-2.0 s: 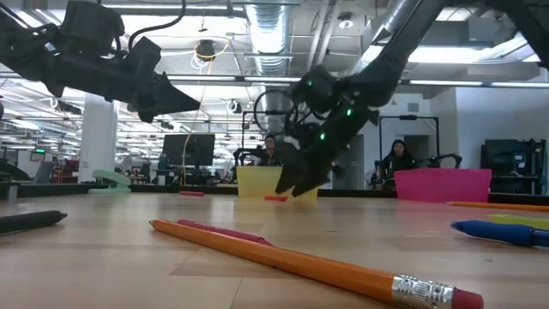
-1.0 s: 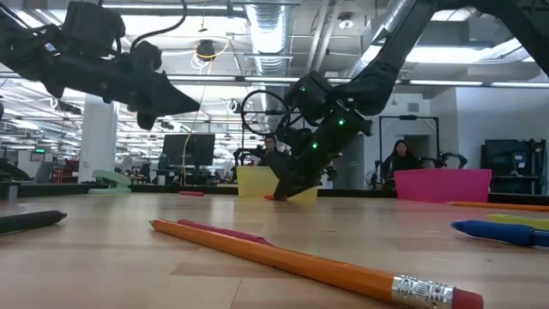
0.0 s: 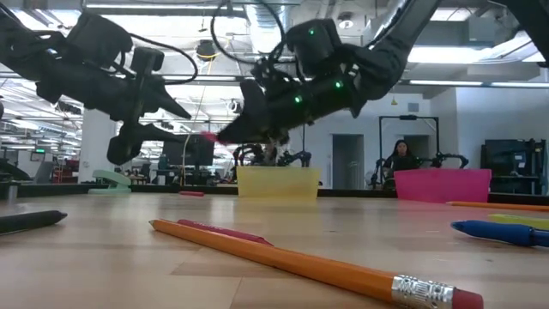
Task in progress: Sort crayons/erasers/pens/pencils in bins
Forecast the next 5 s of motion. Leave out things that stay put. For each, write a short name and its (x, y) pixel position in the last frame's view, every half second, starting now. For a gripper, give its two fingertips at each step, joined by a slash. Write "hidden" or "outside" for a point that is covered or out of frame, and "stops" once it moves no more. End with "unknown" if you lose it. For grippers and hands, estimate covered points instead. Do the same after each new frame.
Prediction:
pink eraser: (216, 138) (208, 127) (199, 116) (198, 112) (198, 111) (200, 124) (142, 101) hidden hidden hidden hidden
robot's left gripper: (183, 139)/(190, 119) (190, 122)/(194, 103) (193, 113)/(194, 107) (194, 111)/(195, 100) (200, 111)/(201, 108) (201, 122)/(201, 120) (146, 97)/(145, 96) outside outside outside outside
robot's right gripper: (219, 137)/(223, 139) (202, 112)/(206, 113) (202, 110)/(205, 111) (201, 108)/(205, 109) (201, 108)/(205, 109) (209, 111)/(222, 113) (272, 142)/(273, 142) (298, 147)/(298, 147) (305, 147)/(305, 147) stops

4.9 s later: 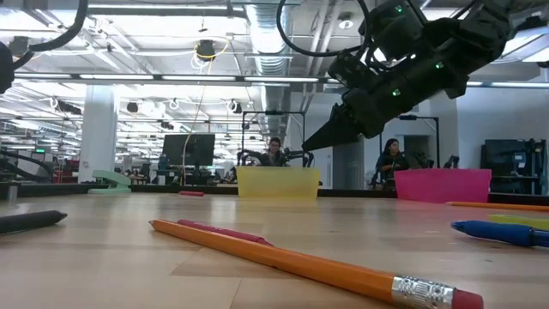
blue pen: (508, 233) (508, 233) (508, 233) (508, 233) (508, 233) (508, 233) (508, 233) (507, 233) (504, 233) (458, 140) (417, 92)
robot's left gripper: outside outside (129, 23)/(129, 22) (193, 30)/(193, 30) (213, 58)/(213, 58) (214, 64)/(214, 64) (215, 71)/(215, 71) stops
robot's right gripper: (304, 146)/(304, 146) (304, 146)/(304, 146) (305, 137)/(305, 137) (321, 132)/(321, 132) (403, 117)/(404, 118) outside outside outside outside (440, 121)/(442, 123) (401, 92)/(403, 93)

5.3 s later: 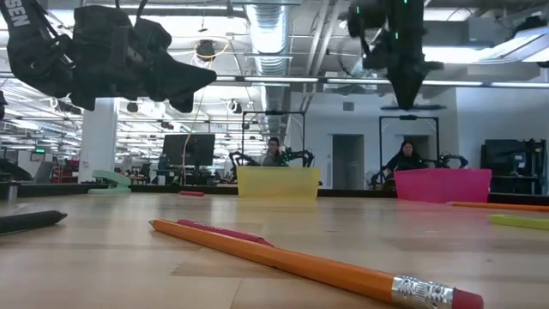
blue pen: (413, 108) (431, 151) hidden hidden hidden hidden hidden hidden hidden hidden hidden
red crayon: (225, 233) (225, 233) (225, 233) (225, 233) (225, 233) (225, 233) (225, 233) (225, 233) (225, 233) (232, 232) (239, 230)
orange pencil: (321, 269) (321, 269) (321, 269) (321, 269) (321, 269) (321, 269) (321, 269) (321, 269) (321, 269) (314, 268) (306, 268)
robot's left gripper: (215, 76)/(215, 76) (216, 82)/(216, 82) (217, 81)/(217, 81) (218, 82)/(218, 82) (218, 101)/(218, 101) (207, 134)/(207, 134) (186, 111)/(186, 111) (178, 114)/(178, 114) (180, 134)/(180, 134) stops
robot's right gripper: (406, 109)/(407, 108) (426, 160)/(428, 160) (429, 189)/(431, 188) (423, 181)/(433, 179) (394, 135)/(396, 135) (354, 111)/(355, 111) (331, 110)/(331, 111) (287, 130)/(288, 131) (232, 214)/(257, 217) (241, 242)/(264, 239) (285, 251)/(299, 244)

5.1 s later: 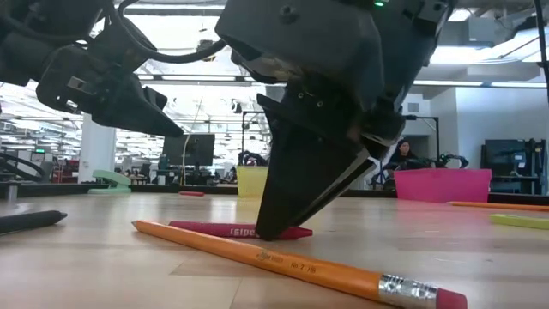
red crayon: (240, 230) (254, 226) (296, 221) (388, 191) hidden hidden hidden hidden hidden hidden hidden
robot's left gripper: (180, 135)/(180, 135) (179, 134)/(179, 134) (177, 138)/(177, 138) (177, 138)/(177, 138) (177, 138)/(177, 138) (178, 137)/(178, 137) (180, 133)/(180, 133) (180, 133)/(180, 133) (183, 128)/(183, 128) (200, 122)/(200, 122) (190, 153)/(190, 153)
robot's right gripper: (287, 254)/(300, 246) (314, 269)/(317, 266) (340, 253)/(344, 251) (422, 188)/(424, 187) outside outside outside outside outside (439, 88)/(439, 88) (343, 135)/(343, 135)

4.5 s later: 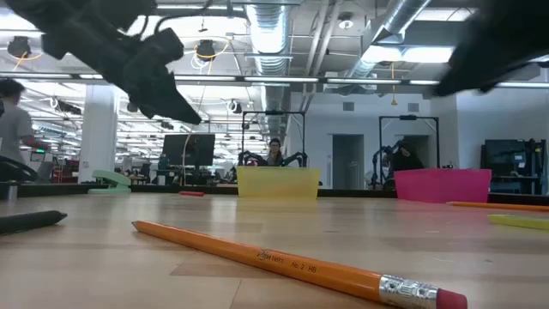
black pen: (28, 221) (28, 221) (28, 221) (28, 221) (28, 221) (28, 221) (27, 219) (27, 220) (29, 219) (40, 218) (72, 200)
robot's left gripper: (200, 122)/(200, 122) (190, 153)/(190, 153) (150, 152)/(150, 152) (125, 114)/(125, 114) (108, 134)/(108, 134) (11, 175)/(6, 171) (33, 209)/(39, 207) (34, 215)/(34, 217) (14, 210)/(15, 214) (24, 233)/(22, 237) (85, 219)/(85, 219)
robot's right gripper: (439, 88)/(439, 88) (343, 135)/(343, 135) (320, 139)/(320, 140) (300, 139)/(300, 139) (299, 131)/(299, 131) stops

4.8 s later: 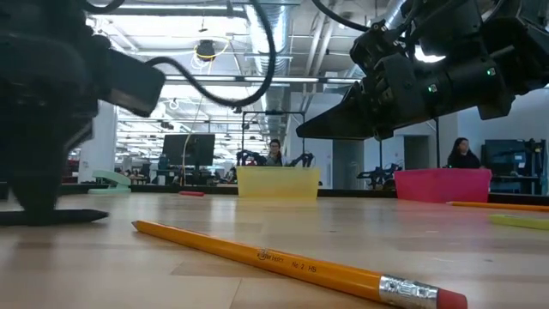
black pen: (48, 217) (121, 167) (194, 116) (231, 77) (239, 60) (251, 57) (275, 70) (299, 82) (407, 134) hidden hidden
robot's left gripper: (59, 225)/(58, 225) (140, 166)/(140, 165) (219, 109)/(219, 107) (251, 54)/(251, 52) (254, 35)/(254, 33) (255, 30)/(255, 28) (254, 36)/(250, 15) (211, 48)/(209, 34) (206, 54)/(205, 49) (205, 56)/(204, 53) (205, 59)/(204, 56)
robot's right gripper: (300, 130)/(300, 131) (302, 138)/(302, 138) (305, 138)/(305, 139) (253, 48)/(256, 66) (239, 37)/(245, 60) (236, 37)/(239, 45) (237, 45)/(238, 49) (285, 77)/(287, 79) (403, 134)/(404, 134) (432, 170)/(433, 169) (430, 184)/(432, 183)

